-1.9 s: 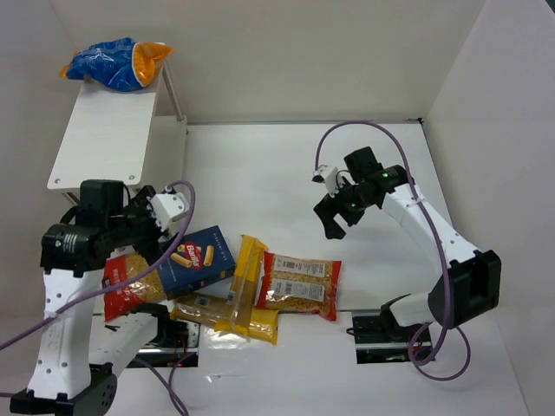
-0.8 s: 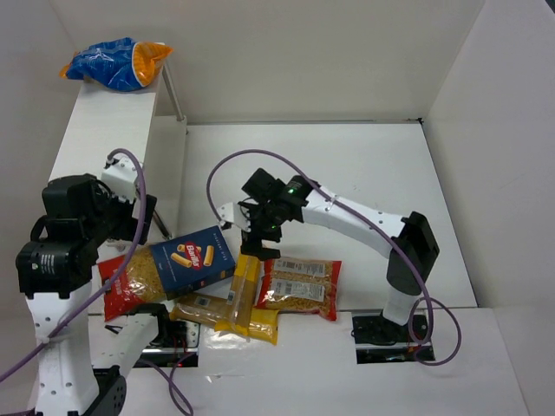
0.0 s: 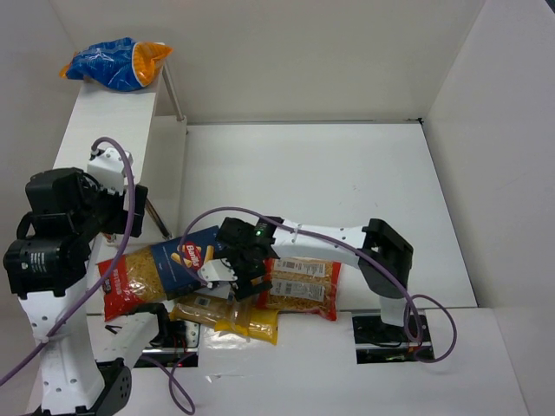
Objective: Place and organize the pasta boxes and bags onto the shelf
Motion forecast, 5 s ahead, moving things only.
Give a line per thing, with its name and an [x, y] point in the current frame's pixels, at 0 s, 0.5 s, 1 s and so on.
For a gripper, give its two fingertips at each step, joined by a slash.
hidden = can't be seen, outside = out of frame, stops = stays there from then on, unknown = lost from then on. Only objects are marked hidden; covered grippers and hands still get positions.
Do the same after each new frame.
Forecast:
yellow spaghetti bag: [243, 285] [241, 284] [262, 254] [281, 224] [284, 214] [284, 214] [284, 214] [284, 213] [284, 208] [285, 204] [299, 214]
red macaroni bag with barcodes: [298, 285] [298, 285] [306, 282] [310, 280] stops
robot's left gripper: [103, 200]/[143, 211] [99, 207]/[140, 216] [100, 208]/[141, 218] [104, 210]/[144, 221] [107, 211]/[147, 223] [108, 212]/[147, 225] [108, 212]/[148, 226] [108, 212]/[148, 226] [116, 198]/[151, 218] [130, 188]/[160, 215] [153, 188]/[174, 221]
robot's right gripper: [255, 292]/[239, 265] [242, 274]/[239, 268] [256, 247]/[256, 247] [292, 214]/[292, 214] [278, 213]/[289, 190] [301, 228]/[312, 205] [304, 234]/[314, 212] [306, 234]/[312, 219] [307, 224]/[311, 215] [306, 208]/[309, 198] [304, 191]/[307, 182]

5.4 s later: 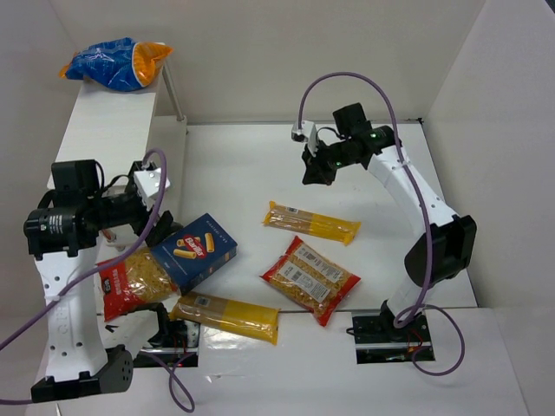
yellow spaghetti bag: [312, 224] [312, 224] [312, 224] [312, 224] [312, 224] [312, 224] [312, 224] [300, 206] [287, 190] [277, 195] [272, 206]
robot's left gripper: [166, 194]/[183, 226] [192, 196]/[200, 225] [252, 181]/[256, 208] [276, 194]/[276, 219] [284, 202]/[283, 226] [288, 207]/[285, 231] [291, 214]/[288, 228] [287, 210]/[287, 218] [274, 181]/[278, 188] [270, 186]/[273, 191] [255, 209]/[258, 213]
robot's right gripper: [303, 182]/[303, 182] [330, 207]/[346, 188] [369, 203]/[395, 189] [388, 208]/[417, 199] stops

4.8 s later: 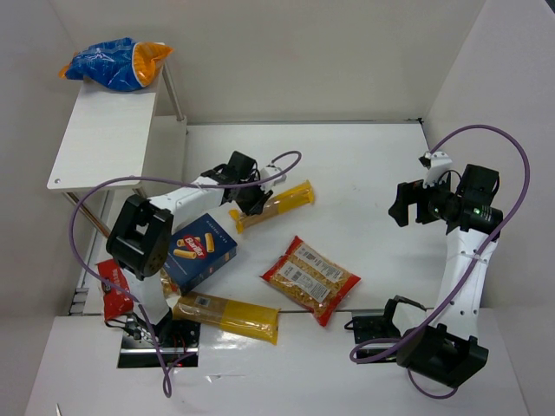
yellow spaghetti bag: [272, 206] [271, 205] [271, 205] [273, 204] [274, 202] [270, 199] [260, 154] [236, 114] [188, 102] [142, 119] [122, 157]
robot's left gripper: [257, 207]/[261, 212] [256, 207]/[259, 212] [258, 195]/[270, 211] [262, 199]/[273, 215] [270, 201]/[280, 217] [271, 203]/[275, 208] [264, 154]/[269, 158] [236, 112]/[243, 119] [187, 96]/[195, 105] [124, 117]/[133, 128] [132, 151]/[136, 162]
robot's right gripper: [390, 210]/[419, 202] [390, 210]/[418, 202] [391, 210]/[420, 202] [392, 210]/[421, 203] [393, 210]/[422, 203] [394, 209]/[423, 202] [394, 209]/[423, 202] [393, 207]/[423, 198] [392, 203]/[420, 194] [389, 199]/[416, 189] [387, 197]/[414, 187]

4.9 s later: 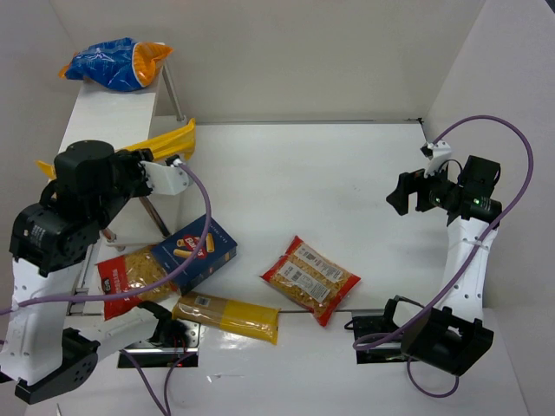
yellow spaghetti bag: [119, 158] [133, 153] [117, 144] [100, 136] [90, 132] [88, 125] [91, 117] [89, 119] [96, 118] [103, 112] [107, 100]
robot's left gripper: [125, 151]/[130, 162] [140, 142]/[144, 152] [131, 128]/[136, 138] [100, 126]/[108, 135] [92, 125]/[100, 132] [90, 117]/[99, 125] [100, 111]/[108, 119] [93, 112]/[101, 120] [103, 115]/[110, 124] [109, 106]/[115, 115] [112, 96]/[117, 105]
robot's right gripper: [388, 197]/[414, 187] [385, 203]/[411, 193] [382, 206]/[408, 196] [381, 206]/[407, 196] [381, 207]/[407, 196] [382, 208]/[408, 198] [383, 208]/[409, 198] [384, 208]/[411, 198] [383, 209]/[410, 199] [387, 209]/[415, 200] [393, 208]/[422, 201]

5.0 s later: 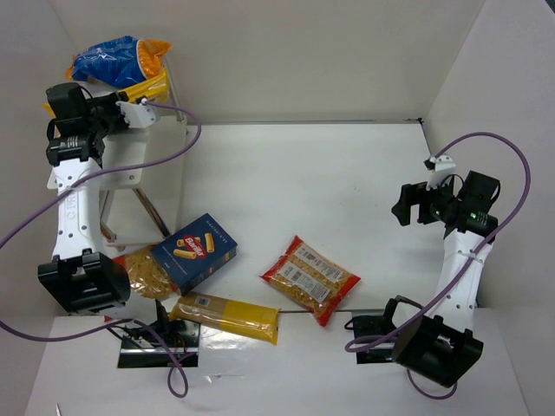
robot's left gripper: [112, 96]/[117, 105] [113, 88]/[117, 98] [108, 75]/[119, 101] [98, 76]/[113, 110] [88, 62]/[104, 98] [86, 55]/[106, 92] [118, 85]/[151, 126] [121, 165]/[159, 192] [121, 213]/[160, 230] [122, 224]/[160, 238] [124, 223]/[162, 238]
robot's right gripper: [393, 208]/[422, 201] [394, 209]/[423, 202] [395, 209]/[424, 203] [394, 209]/[422, 202] [393, 209]/[422, 201] [393, 210]/[422, 202] [388, 210]/[417, 201] [383, 208]/[411, 199] [375, 207]/[402, 200] [369, 212]/[395, 204] [369, 212]/[395, 204]

